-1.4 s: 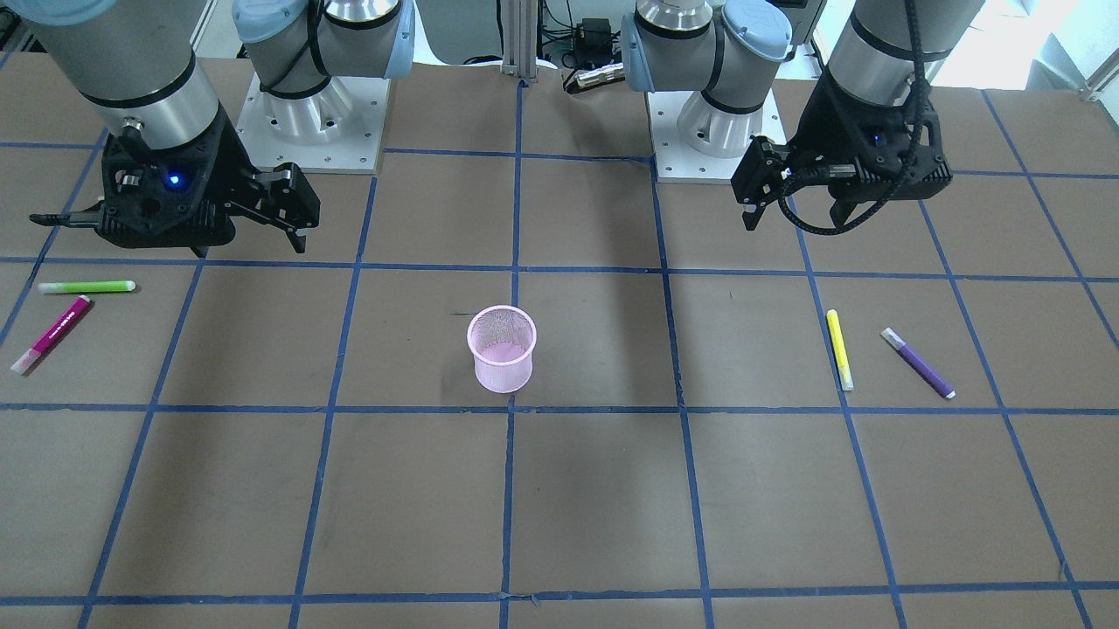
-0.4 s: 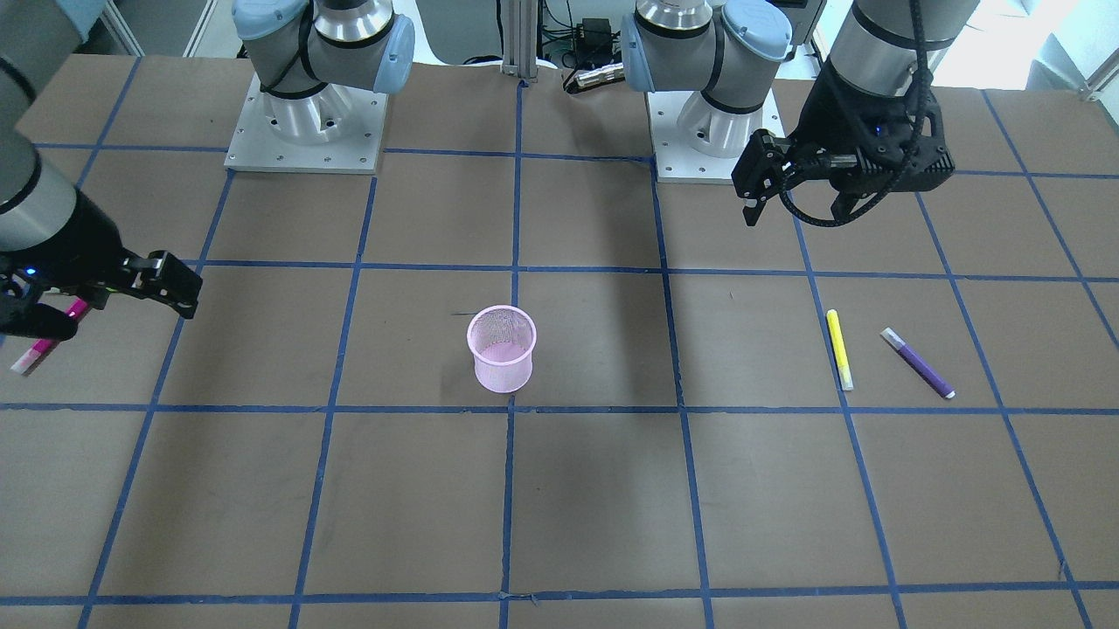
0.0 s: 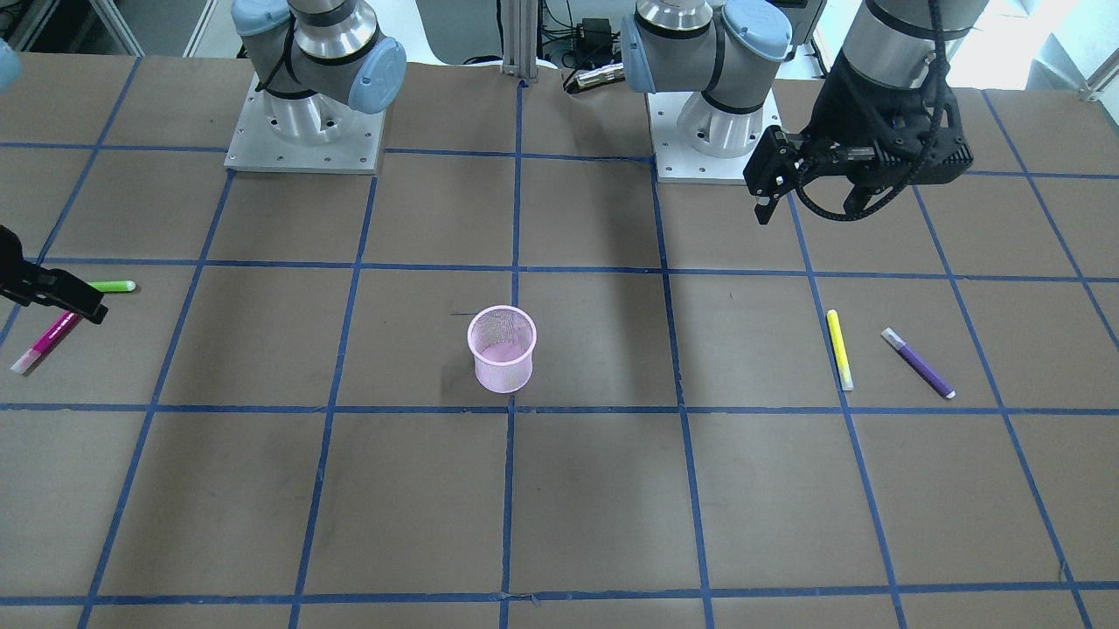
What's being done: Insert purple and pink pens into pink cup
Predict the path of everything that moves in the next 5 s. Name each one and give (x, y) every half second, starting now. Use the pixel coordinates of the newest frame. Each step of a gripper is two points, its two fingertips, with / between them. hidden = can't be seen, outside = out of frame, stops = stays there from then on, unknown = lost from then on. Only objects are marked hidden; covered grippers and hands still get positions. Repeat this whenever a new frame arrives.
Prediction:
pink pen: (52, 334) (52, 334) (52, 334) (52, 334) (52, 334) (52, 334) (44, 335) (36, 337) (104, 365) (224, 371) (346, 339)
purple pen: (918, 363) (918, 363) (918, 363) (918, 363) (918, 363) (918, 363) (918, 363) (918, 363) (918, 363) (932, 364) (959, 364)
robot's left gripper: (841, 216)/(760, 220) (877, 236)/(800, 245) (967, 283)/(900, 302) (1030, 325)/(975, 347) (1030, 354)/(982, 376) (1002, 376)/(958, 399) (977, 381)/(938, 406) (962, 383)/(927, 405) (955, 384)/(925, 403) (946, 385)/(924, 399) (943, 392)/(936, 396)
robot's right gripper: (97, 314)/(31, 297) (48, 308)/outside (90, 314)/(35, 295) (101, 316)/(50, 300) (105, 319)/(58, 305) (102, 319)/(66, 309) (89, 315)/(70, 310) (65, 312)/(55, 309) (98, 339)/(87, 337) (288, 359)/(278, 357) (490, 320)/(482, 315)

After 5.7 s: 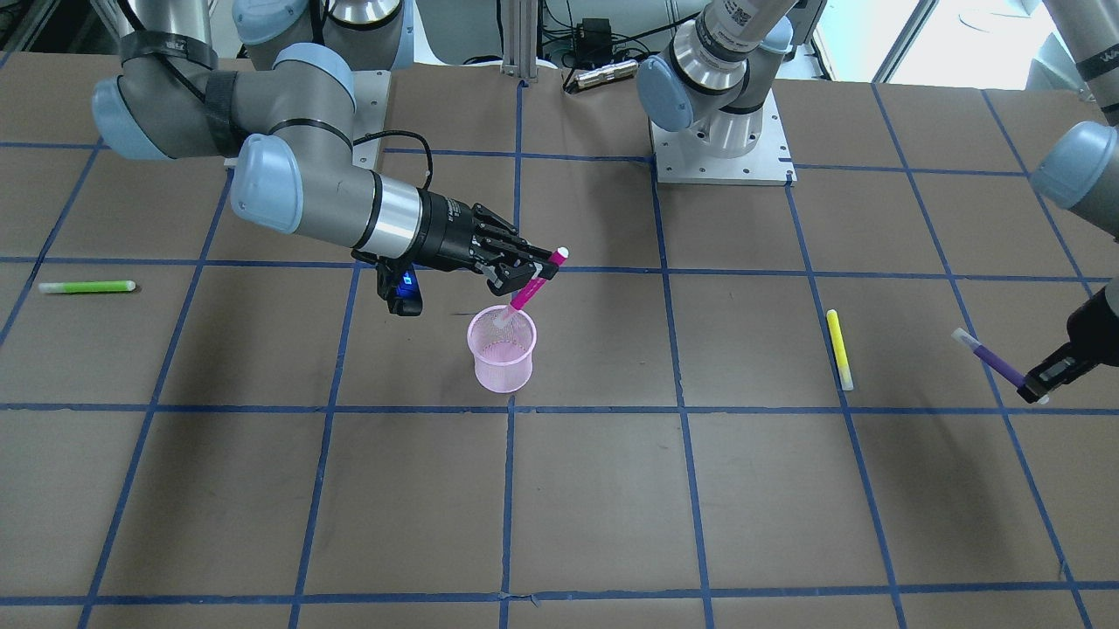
pink pen: (530, 290) (530, 295) (518, 317) (505, 340) stops
purple pen: (1000, 365) (962, 373) (883, 364) (800, 353) (713, 339) (627, 325) (568, 323) (534, 334) (511, 342) (506, 346) (502, 350)
robot's left gripper: (1030, 394)/(1021, 399) (998, 403)/(988, 409) (942, 381)/(930, 388) (842, 373)/(829, 380) (723, 359)/(710, 366) (633, 333)/(621, 340) (577, 341)/(566, 348) (555, 352)/(544, 359) (541, 353)/(531, 360) (535, 354)/(523, 362) (525, 341)/(499, 357)
robot's right gripper: (553, 271)/(549, 262) (555, 275)/(551, 266) (551, 293)/(545, 279) (497, 352)/(481, 308) (402, 370)/(363, 332) (320, 324)/(252, 298) (294, 275)/(205, 264) stops

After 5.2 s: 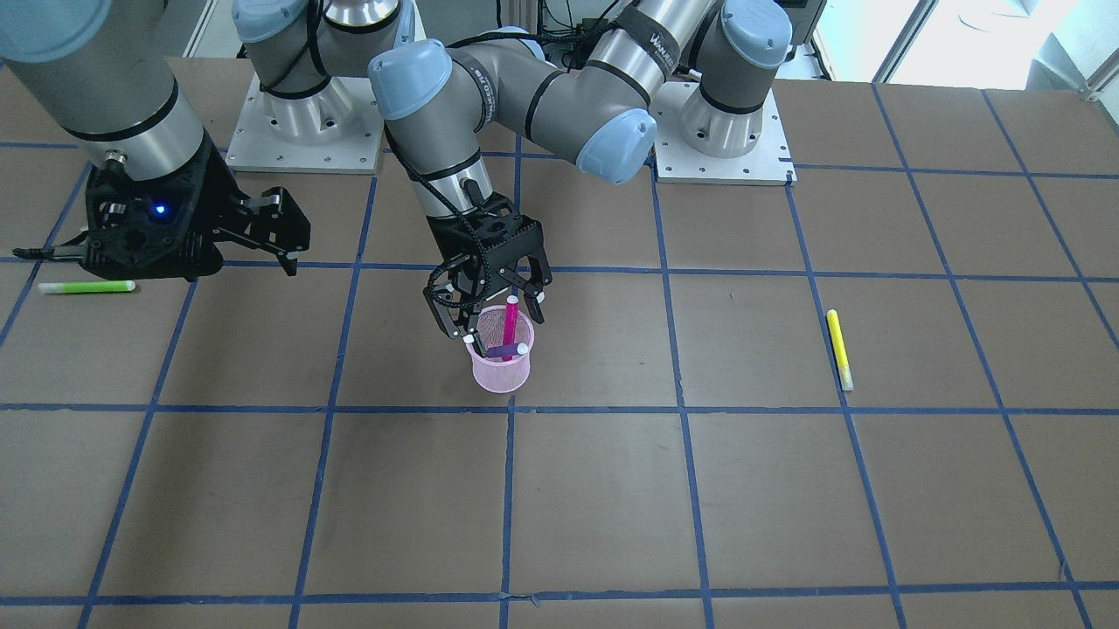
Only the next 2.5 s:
robot's left gripper: (532, 327)/(487, 354) (569, 327)/(497, 348) (664, 358)/(588, 361) (751, 322)/(674, 310) (795, 260)/(717, 243) (815, 234)/(738, 219)
robot's right gripper: (291, 269)/(200, 273) (290, 269)/(200, 274) (293, 270)/(202, 275) (292, 263)/(198, 269) (280, 231)/(182, 230) (287, 232)/(193, 230)

